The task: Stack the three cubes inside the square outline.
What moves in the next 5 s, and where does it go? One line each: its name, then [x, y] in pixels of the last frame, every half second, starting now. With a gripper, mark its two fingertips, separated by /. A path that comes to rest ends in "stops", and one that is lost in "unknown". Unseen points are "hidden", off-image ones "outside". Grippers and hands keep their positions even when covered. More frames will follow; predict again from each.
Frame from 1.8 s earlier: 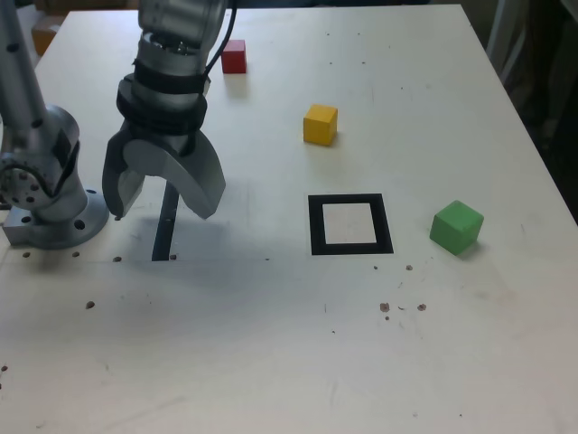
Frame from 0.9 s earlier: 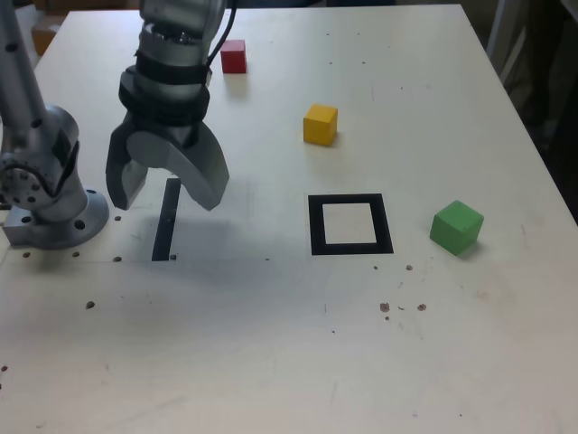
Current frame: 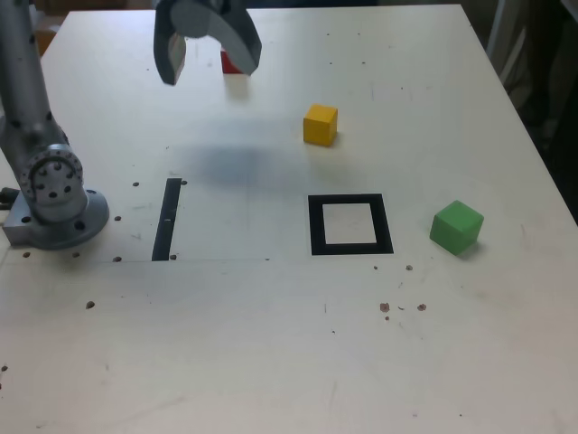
red cube: [233, 57] [233, 57] [233, 57] [233, 57] [233, 57] [233, 57] [233, 57] [232, 58] [232, 56] [242, 75] [255, 100]
gripper: [253, 97]/[179, 78] [249, 34]/[181, 19] [270, 30]/[209, 15] [261, 36]/[204, 21] [255, 45]/[200, 28] [258, 60]/[208, 46] [250, 71]/[209, 58] [240, 71]/[215, 63] [239, 69]/[219, 63] [257, 39]/[237, 32] [252, 68]/[226, 61]

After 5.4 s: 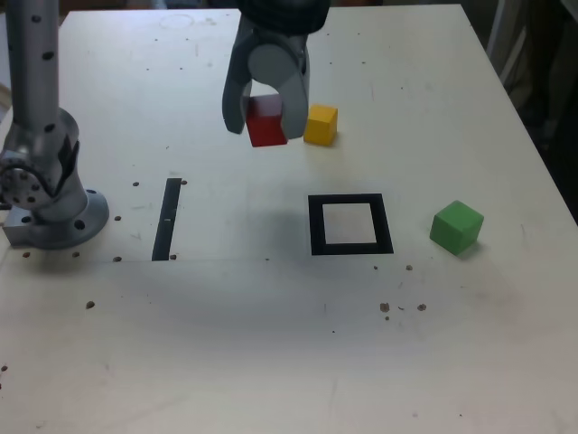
red cube: [266, 120] [332, 191] [344, 203] [348, 206] [352, 210] stops
gripper: [278, 133]/[250, 125] [346, 205]/[317, 197] [359, 209]/[331, 202] [358, 218]/[331, 210] [378, 227]/[333, 214] [391, 203]/[318, 182] [374, 143]/[300, 120] [314, 101]/[248, 74] [342, 134]/[281, 106] [338, 141]/[299, 122] [321, 135]/[302, 127]

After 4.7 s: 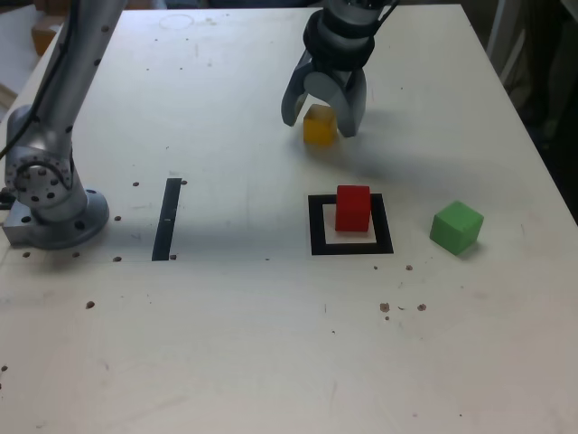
yellow cube: [321, 125] [319, 126] [319, 108] [320, 116] [334, 143] [345, 163] [350, 173] [352, 179] [355, 183] stops
gripper: [333, 137]/[302, 123] [316, 138]/[304, 133] [316, 120]/[307, 116] [312, 124]/[301, 120] [330, 166]/[319, 162] [340, 178]/[329, 174] [345, 186]/[333, 182] [352, 196]/[334, 190] [394, 210]/[333, 190] [401, 201]/[325, 175] [409, 146]/[325, 121]

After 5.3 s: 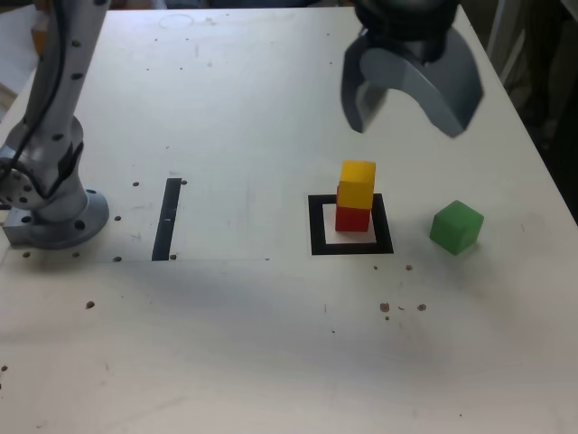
green cube: [457, 227] [457, 227] [457, 227] [457, 227] [457, 227] [453, 227] [437, 186] [405, 141] [366, 127] [351, 139] [349, 149]
gripper: [461, 154]/[377, 120] [521, 218]/[442, 167] [498, 256]/[434, 199] [480, 263]/[432, 219] [451, 233]/[439, 222] [449, 229]/[441, 223] [458, 201]/[450, 196] [399, 119]/[393, 116] [354, 135]/[347, 133] [344, 143]/[337, 141] [346, 155]/[339, 152]

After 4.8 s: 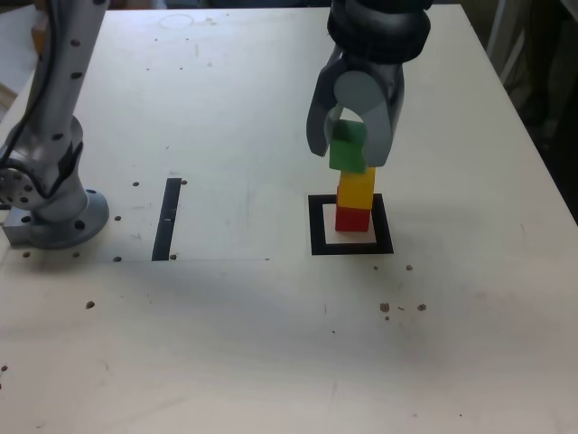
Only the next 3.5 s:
green cube: [349, 146] [350, 154] [354, 156] [359, 161] stops
gripper: [345, 149]/[338, 147] [352, 160]/[338, 155] [381, 175]/[340, 159] [414, 179]/[339, 152] [412, 150]/[325, 124] [297, 116]/[210, 92] [221, 154]/[137, 141] [188, 191]/[107, 178]

